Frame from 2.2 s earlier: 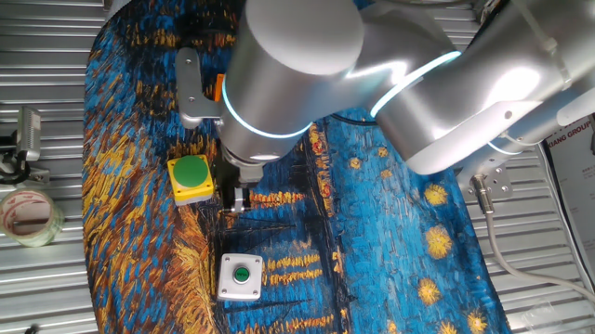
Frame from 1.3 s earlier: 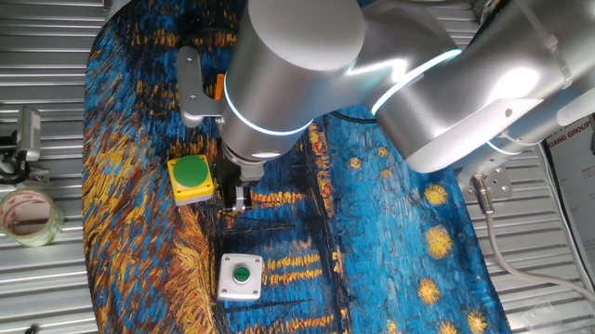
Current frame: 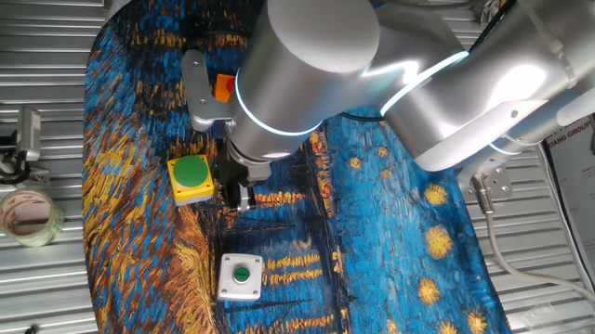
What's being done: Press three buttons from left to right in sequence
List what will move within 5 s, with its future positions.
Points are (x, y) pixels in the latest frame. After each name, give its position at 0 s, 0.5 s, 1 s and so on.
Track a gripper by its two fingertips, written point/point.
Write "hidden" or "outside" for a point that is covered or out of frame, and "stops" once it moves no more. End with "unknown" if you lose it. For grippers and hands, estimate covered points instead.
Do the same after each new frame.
gripper: (223, 193)/(223, 193) (222, 194)/(222, 194) (223, 193)/(223, 193) (223, 194)/(223, 194) (223, 194)/(223, 194) (223, 194)/(223, 194) (225, 194)/(225, 194) (240, 198)/(240, 198) (239, 219)/(239, 219) (240, 225)/(238, 219) (238, 243)/(235, 232)

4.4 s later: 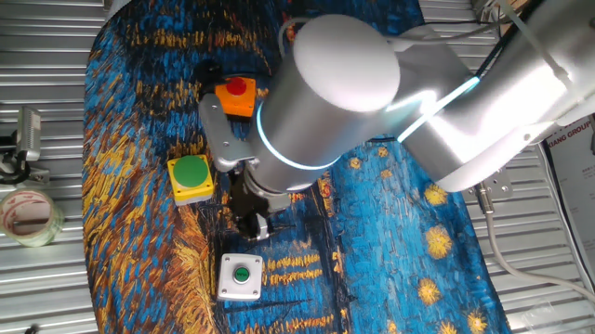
gripper: (236, 222)/(236, 222) (238, 236)/(235, 226) (238, 243)/(235, 232) (240, 251)/(234, 229) (240, 263)/(235, 241) (240, 269)/(235, 247) (241, 270)/(237, 248) (242, 267)/(238, 252) (242, 268)/(238, 251) stops

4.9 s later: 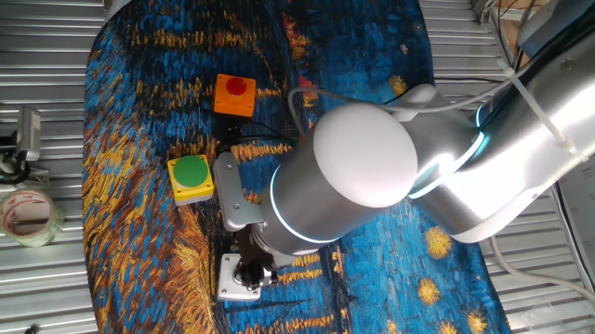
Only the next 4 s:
gripper: (242, 272)/(237, 250) (242, 272)/(238, 250) (242, 272)/(238, 250) (241, 271)/(236, 249) (242, 269)/(237, 247) (249, 268)/(244, 245) (258, 268)/(253, 244) stops

